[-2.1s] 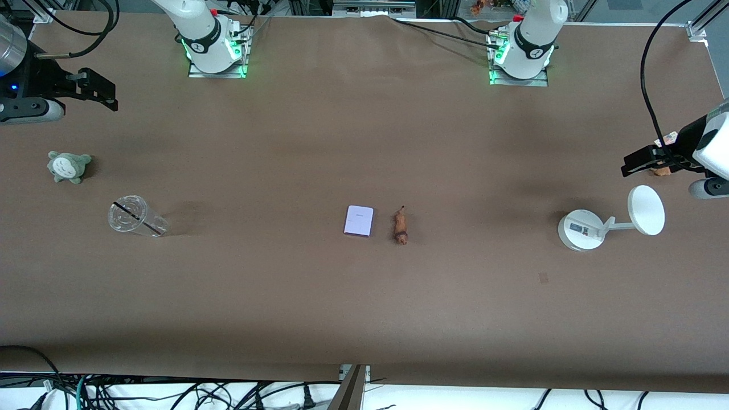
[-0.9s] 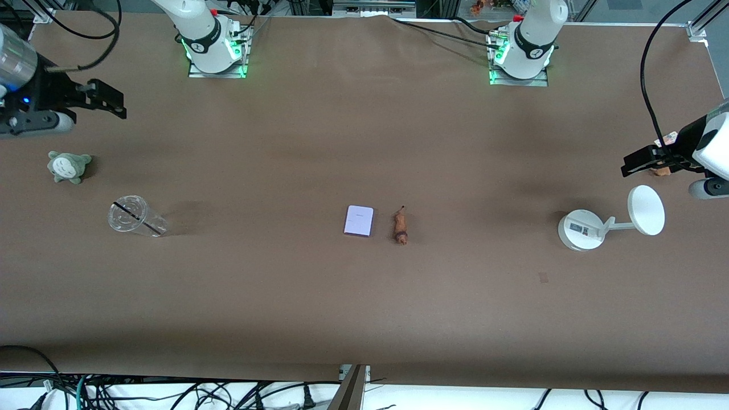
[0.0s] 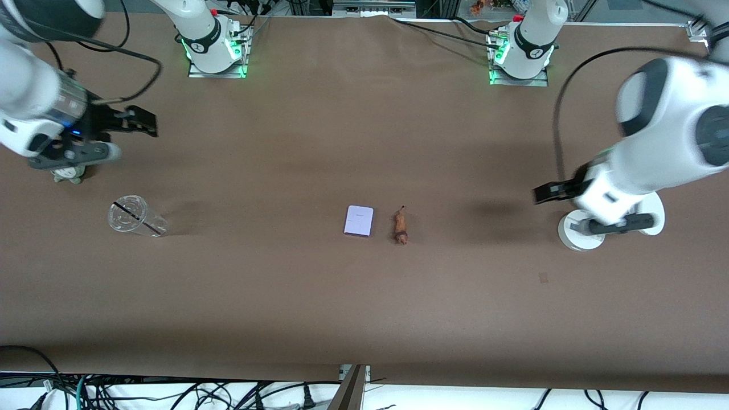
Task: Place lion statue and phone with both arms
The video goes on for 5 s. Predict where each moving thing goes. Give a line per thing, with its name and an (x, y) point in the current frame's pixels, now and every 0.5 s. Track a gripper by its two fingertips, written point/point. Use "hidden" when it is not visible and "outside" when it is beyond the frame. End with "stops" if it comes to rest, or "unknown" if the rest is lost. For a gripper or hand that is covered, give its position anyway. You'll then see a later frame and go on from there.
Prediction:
robot's left gripper: (541, 197)/(580, 191) (458, 219)/(493, 213) (408, 224)/(439, 219) (393, 222)/(423, 218) (393, 222)/(422, 218) (395, 224)/(417, 221) (413, 236)/(424, 234) (481, 241)/(493, 239) (515, 231)/(527, 229) (536, 229)/(549, 227) (538, 224)/(551, 224)
robot's right gripper: (110, 139)/(152, 133) (166, 161)/(207, 155) (199, 158)/(240, 155) (195, 156)/(236, 154) (194, 156)/(236, 154) (203, 154)/(244, 153) (206, 156)/(247, 154) (232, 157)/(272, 157) (279, 179)/(315, 180) (314, 204)/(346, 206) (327, 213)/(357, 216)

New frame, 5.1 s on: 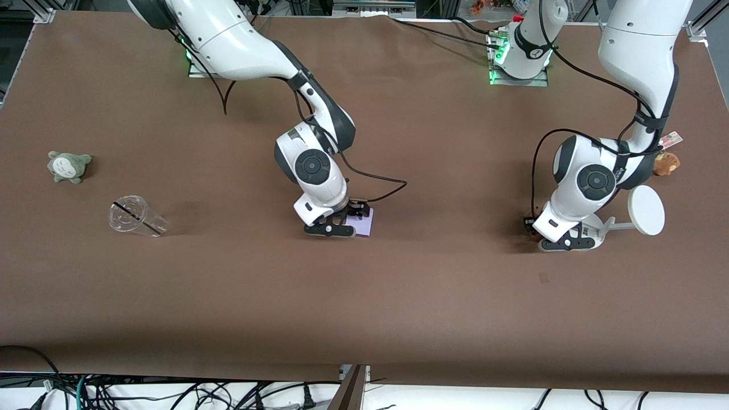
lavender folded phone: (359, 221) hidden hidden hidden hidden (341, 230) (299, 233) (239, 221) (207, 218) (192, 222) (194, 229)
robot's left gripper: (538, 223)/(550, 223) (531, 220)/(559, 218) (541, 210)/(578, 205) (587, 201)/(627, 190) (632, 178)/(675, 167) stops
robot's right gripper: (329, 215)/(359, 217) (338, 217)/(367, 219) (342, 220)/(371, 221) (347, 220)/(376, 220) (347, 222)/(373, 222) (329, 229)/(355, 229) (287, 232)/(317, 232) (219, 219)/(251, 217) (179, 213)/(209, 210) (176, 221)/(205, 217) (178, 230)/(206, 227)

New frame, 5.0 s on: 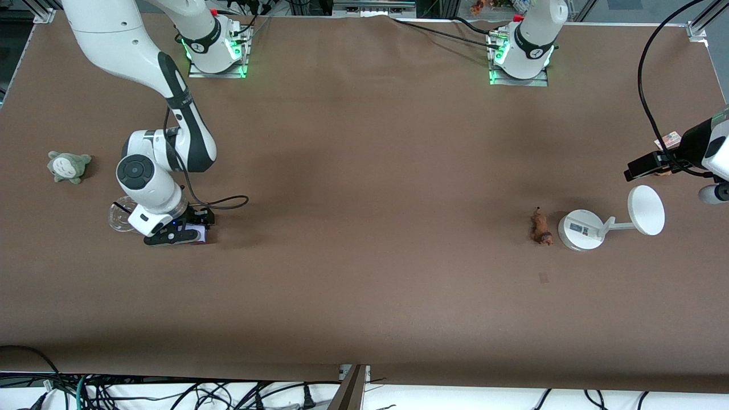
robot's right gripper: (178, 230)/(206, 227) (178, 231)/(206, 228) (186, 231)/(212, 228) (189, 232)/(215, 228) (183, 232)/(210, 228) (180, 232)/(210, 228) (178, 231)/(209, 226) (143, 187)/(179, 183) (107, 142)/(149, 137) (98, 132)/(142, 127) (85, 127)/(129, 124)

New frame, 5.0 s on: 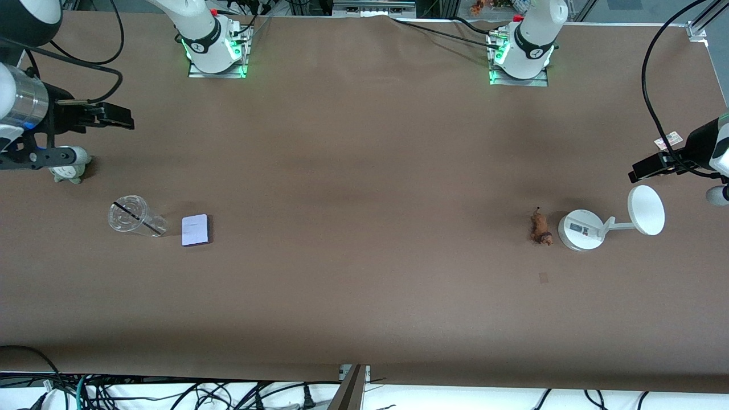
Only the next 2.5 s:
robot's right gripper: (86, 128)/(130, 124) (66, 121)/(109, 120) (61, 111)/(105, 109) (66, 106)/(110, 103) (70, 107)/(116, 103) (75, 112)/(120, 108)

